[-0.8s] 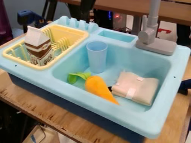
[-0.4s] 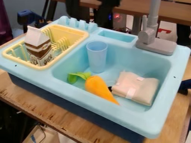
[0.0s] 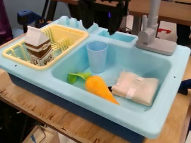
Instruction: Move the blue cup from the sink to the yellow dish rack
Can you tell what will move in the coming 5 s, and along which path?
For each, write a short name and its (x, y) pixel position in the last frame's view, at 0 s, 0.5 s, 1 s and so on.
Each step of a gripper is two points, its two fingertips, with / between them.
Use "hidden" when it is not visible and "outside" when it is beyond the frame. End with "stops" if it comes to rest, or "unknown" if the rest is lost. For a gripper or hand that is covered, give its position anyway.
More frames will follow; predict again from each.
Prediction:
light blue plastic cup: (97, 57) (97, 57) (97, 57) (97, 58) (94, 55) (81, 19) (52, 3) (40, 6) (44, 16) (48, 27) (49, 31)
black robot gripper: (87, 29)/(111, 35) (90, 38)/(112, 43) (92, 47)/(113, 52) (94, 57)/(113, 64) (96, 55)/(106, 60) (87, 15)/(91, 17) outside outside (50, 16)/(55, 18) (54, 26)/(58, 29) (54, 30)/(59, 33)

